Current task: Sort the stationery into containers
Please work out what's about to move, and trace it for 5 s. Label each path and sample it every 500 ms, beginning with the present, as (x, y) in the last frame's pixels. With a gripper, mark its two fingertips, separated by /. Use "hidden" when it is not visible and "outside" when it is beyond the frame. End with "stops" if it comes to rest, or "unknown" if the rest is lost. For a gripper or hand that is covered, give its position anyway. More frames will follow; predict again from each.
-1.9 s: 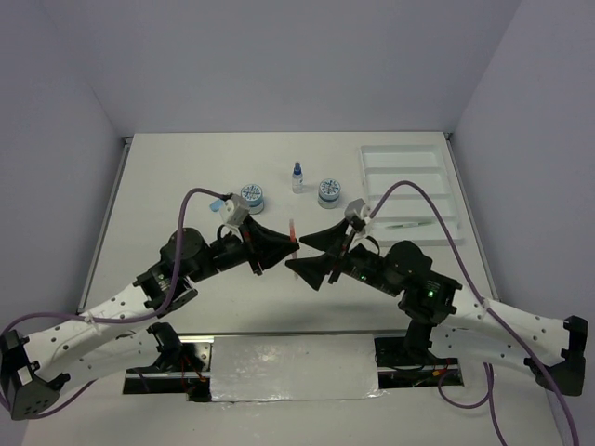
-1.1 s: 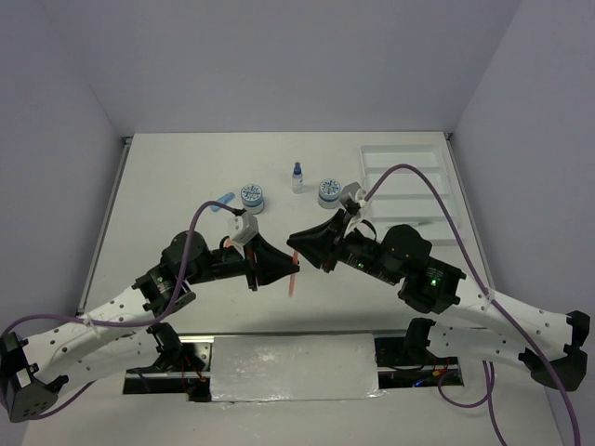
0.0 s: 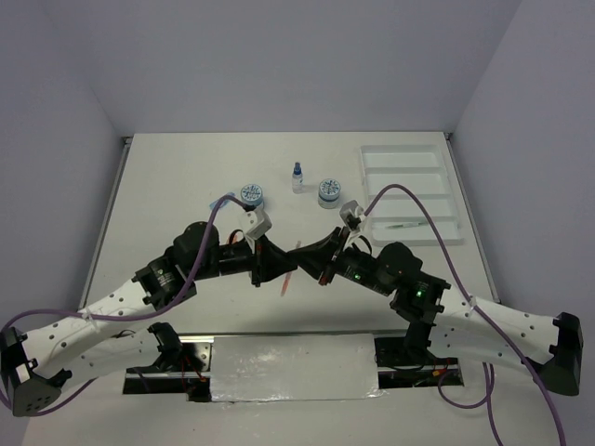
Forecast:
orange pen: (291, 269) (292, 260) (292, 258) (292, 260) (292, 262) (286, 265) (274, 265) (275, 259) (304, 225) (380, 219) (408, 219)
robot's left gripper: (295, 260)/(297, 263) (297, 249)/(298, 253) (295, 251)/(297, 255) (296, 253)/(297, 257) (298, 254)/(299, 258) (289, 258)/(291, 262) (280, 252)/(281, 255) (278, 247)/(280, 250) (308, 217)/(310, 220) (402, 205)/(403, 208) (418, 214)/(419, 218)
robot's right gripper: (287, 254)/(287, 254) (304, 235)/(312, 223) (283, 240)/(293, 228) (282, 241)/(294, 227) (288, 233)/(289, 232) (282, 243)/(282, 243) (277, 239)/(277, 238) (274, 240)/(280, 234) (381, 217)/(393, 215) (393, 236)/(408, 233) (409, 245)/(421, 240)

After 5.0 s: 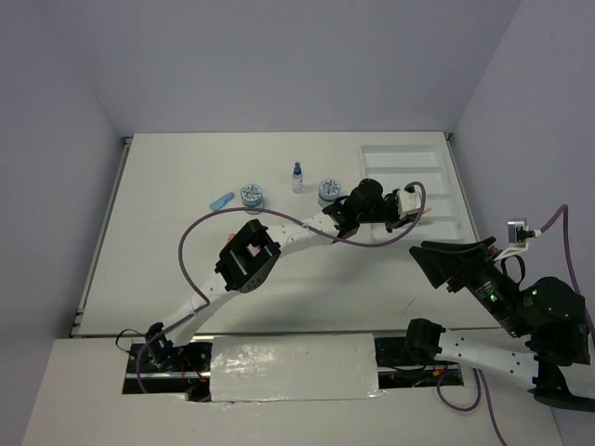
orange pen: (407, 219) (402, 232) stops
pink mini highlighter: (253, 255) (253, 255) (253, 255) (253, 255) (254, 255) (256, 255) (265, 253) (327, 208) (396, 198) (395, 203) (395, 206)
robot's left gripper: (416, 215)/(417, 219) (404, 210)/(410, 232) (318, 121)/(352, 134) (128, 207)/(167, 195) (151, 237)/(188, 227) (144, 243)/(181, 231) (150, 242)/(186, 232) (151, 242)/(188, 232) (155, 242)/(191, 233) (158, 241)/(194, 233) (129, 251)/(163, 233)
robot's right gripper: (409, 245)/(421, 240) (401, 247)/(414, 241) (393, 234)/(414, 227) (247, 247)/(278, 233) (247, 254)/(267, 246) (244, 252)/(255, 247) (258, 252)/(259, 251) (327, 193)/(334, 193) (401, 190)/(406, 195) (393, 188)/(409, 204) (326, 185)/(354, 193)

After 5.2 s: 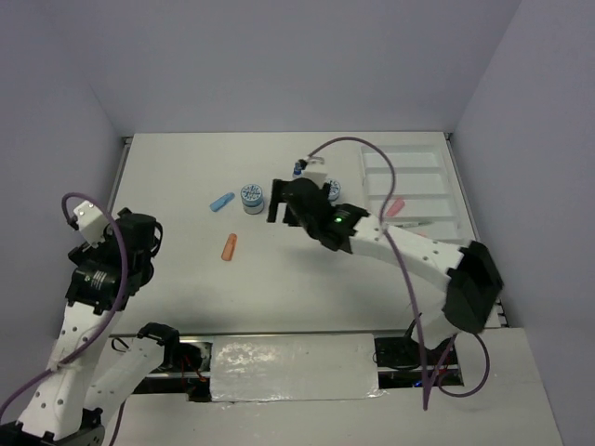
orange mini highlighter: (229, 247) (229, 247) (229, 247) hidden (269, 233) hidden hidden (414, 213) hidden hidden hidden
blue mini highlighter: (222, 202) (222, 202) (222, 202) (222, 202) (222, 202) (222, 202) (222, 202) (222, 202) (222, 202) (219, 202) (236, 206)
robot's left gripper: (104, 261)/(135, 235) (114, 253)/(147, 231) (119, 249)/(153, 229) (119, 249)/(153, 229) (120, 249)/(154, 229) (124, 248)/(158, 229) (132, 242)/(167, 226) (188, 203)/(217, 200) (200, 199)/(226, 201) (207, 203)/(220, 205) (205, 196)/(213, 196)
robot's right gripper: (271, 207)/(302, 209) (224, 241)/(253, 237) (230, 250)/(245, 247) (245, 261)/(252, 258) (352, 198)/(359, 201) (405, 199)/(409, 204) (396, 192)/(412, 215) (361, 179)/(381, 186) (348, 225)/(366, 216) (348, 228)/(366, 218) (346, 222)/(364, 217)

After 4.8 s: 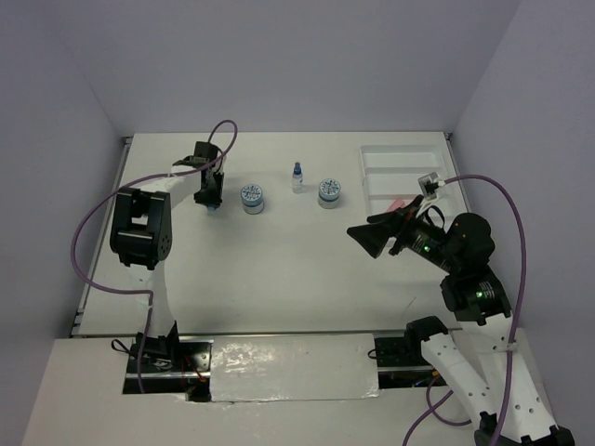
blue mini highlighter: (215, 202) (262, 211) (306, 216) (348, 202) (393, 191) (409, 199) (410, 205) hidden hidden hidden (410, 205)
blue patterned jar: (329, 193) (329, 193) (329, 193) (329, 193) (329, 193) (329, 193) (329, 193) (329, 193) (342, 183) (356, 173) (400, 166)
robot's left gripper: (207, 204)/(215, 205) (249, 193)/(257, 195) (291, 232)/(297, 236) (284, 227)/(301, 237) (224, 223)/(258, 225) (182, 240)/(218, 244) (170, 243)/(207, 244) (159, 241)/(196, 237) (170, 239)/(207, 239) stops
robot's right gripper: (348, 227)/(366, 217) (343, 208)/(359, 213) (297, 204)/(316, 209) (293, 213)/(296, 214) (402, 179)/(405, 182) (416, 193)/(418, 196) (410, 183)/(423, 203) (320, 146)/(349, 152) (316, 186)/(343, 183) (319, 192)/(339, 190) (390, 156)/(410, 163)

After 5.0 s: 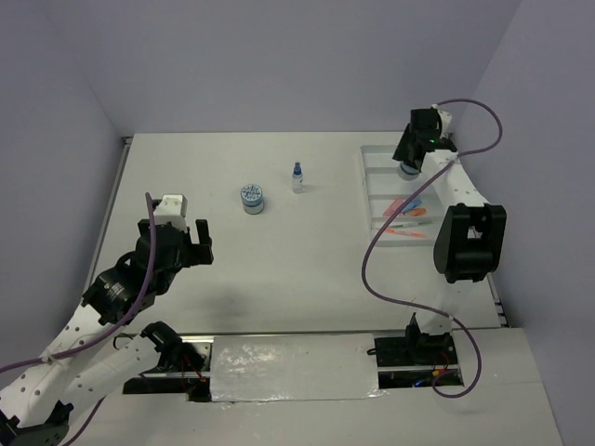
blue patterned jar: (410, 166) (422, 169) (423, 182) (424, 182) (424, 182) (424, 182) (424, 182) (424, 182) hidden (424, 182) (424, 182)
blue patterned jar: (252, 199) (252, 199) (252, 199) (252, 199) (252, 199) (251, 201) (246, 213) hidden (389, 171) (387, 179) (386, 181)
robot's left gripper: (174, 238)/(210, 239) (178, 238)/(213, 240) (179, 238)/(214, 241) (146, 246)/(182, 236) (138, 246)/(174, 234) (142, 244)/(179, 234) (143, 243)/(180, 234) (144, 243)/(181, 234) (146, 243)/(183, 235) stops
robot's right gripper: (402, 158)/(422, 166) (416, 162)/(434, 172) (415, 166)/(439, 180) (315, 143)/(346, 146) (233, 183)/(259, 170) (238, 203)/(260, 190) (236, 212)/(252, 201) (386, 125)/(409, 132) (382, 163)/(403, 168) (381, 170)/(401, 176) (373, 150)/(399, 157)

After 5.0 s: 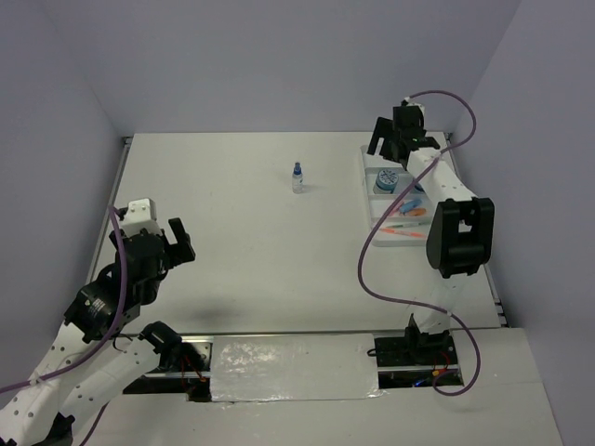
small clear bottle with blue cap: (297, 178) (297, 178) (297, 178) (297, 178) (323, 160) (381, 141) (397, 151) (400, 157) stops
robot's left gripper: (150, 241)/(187, 235) (152, 241)/(188, 234) (154, 241)/(190, 235) (154, 241)/(191, 235) (156, 240)/(193, 235) (157, 241)/(193, 236) (160, 239)/(196, 236) (162, 238)/(198, 235) (153, 242)/(190, 235) (122, 248)/(158, 231) (103, 243)/(141, 226)
robot's right gripper: (372, 150)/(398, 157) (277, 174)/(301, 163) (286, 175)/(301, 170) (290, 177)/(301, 174) (296, 173)/(305, 171) (389, 133)/(395, 139) (397, 142)/(405, 153) (400, 130)/(415, 151) (379, 139)/(395, 158) (381, 165)/(411, 173) (398, 218)/(432, 218)

